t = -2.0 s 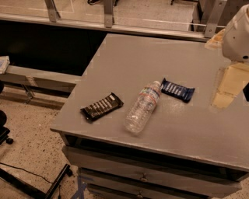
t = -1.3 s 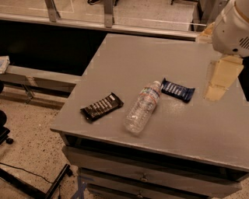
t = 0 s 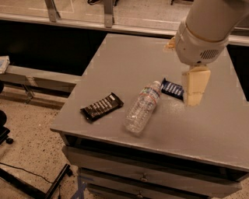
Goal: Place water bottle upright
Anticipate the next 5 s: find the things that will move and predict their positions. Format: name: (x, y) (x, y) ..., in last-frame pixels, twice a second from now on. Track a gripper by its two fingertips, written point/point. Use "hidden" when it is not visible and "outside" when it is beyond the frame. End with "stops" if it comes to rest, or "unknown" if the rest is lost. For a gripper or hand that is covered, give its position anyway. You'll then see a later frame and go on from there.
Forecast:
robot gripper with yellow fingers: (164, 50)/(191, 106) (153, 54)/(181, 109) (144, 56)/(175, 109) (140, 59)/(175, 110) (140, 63)/(179, 111) (139, 64)/(182, 108) (137, 65)/(181, 106) (136, 67)/(179, 106) (135, 69)/(179, 105) (133, 70)/(179, 105) (132, 71)/(179, 104)

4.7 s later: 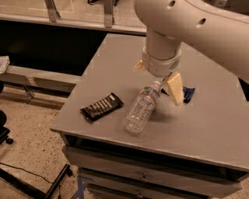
robot gripper with yellow fingers: (133, 70)/(179, 105) (131, 71)/(178, 104) (134, 76)/(174, 102) (136, 77)/(173, 101) (136, 78)/(174, 100) (134, 79)/(174, 100) (133, 79)/(174, 100) (132, 79)/(173, 99) (131, 78)/(174, 98) stops

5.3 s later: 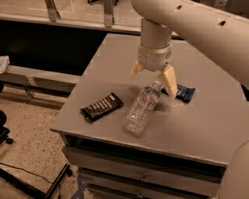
clear plastic water bottle: (143, 108) (142, 109) (141, 112) (139, 114) stops
robot gripper with yellow fingers: (130, 78)/(173, 98) (141, 81)/(167, 93) (154, 83)/(158, 85) (155, 80)/(159, 82) (156, 78)/(160, 80) (156, 79)/(160, 81) (147, 75)/(172, 87) (135, 67)/(184, 92) (130, 65)/(185, 95) (128, 66)/(181, 97) (127, 69)/(178, 98)

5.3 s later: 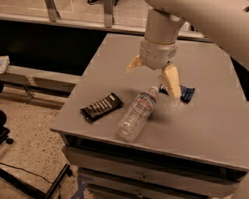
clear plastic water bottle: (138, 114) (138, 114) (138, 114) (138, 114) (138, 112) (145, 103) (151, 94) (157, 88) (160, 86) (168, 86) (176, 86)
robot gripper with yellow fingers: (126, 71)/(177, 99) (126, 75)/(176, 103) (126, 81)/(175, 108) (131, 89)/(166, 110) (138, 93)/(157, 108) (146, 86)/(164, 100) (154, 77)/(172, 92) (163, 72)/(179, 88) (167, 70)/(183, 88) (176, 70)/(191, 89) (186, 69)/(199, 90)

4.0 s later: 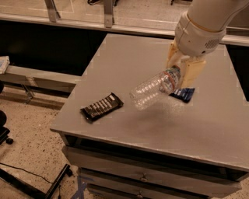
clear plastic water bottle: (160, 86) (168, 86) (176, 86) (183, 85) (182, 84) (181, 87) (180, 89) (181, 89) (181, 88) (182, 87) (182, 86)
robot gripper with yellow fingers: (167, 70)/(183, 88) (176, 70)/(191, 89) (186, 69)/(199, 90) (193, 69)/(206, 90) (192, 68)/(205, 89) (189, 70)/(202, 91) (186, 72)/(198, 92) (186, 72)/(197, 92) (186, 71)/(197, 92) (186, 70)/(196, 91) (187, 69)/(196, 90)

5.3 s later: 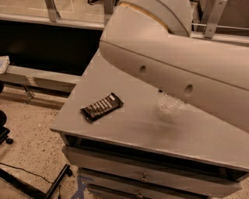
clear plastic water bottle: (183, 86) (185, 86) (189, 85) (192, 85) (195, 85) (195, 85) (196, 84) (197, 83) (197, 82) (191, 78) (186, 75)
robot gripper with yellow fingers: (188, 69)/(196, 89) (190, 68)/(198, 89) (194, 68)/(202, 88) (198, 68)/(206, 88) (200, 67)/(208, 87) (200, 66)/(208, 87) (200, 65)/(208, 86) (200, 64)/(207, 85) (198, 63)/(207, 83) (192, 60)/(203, 81) (185, 58)/(198, 79)

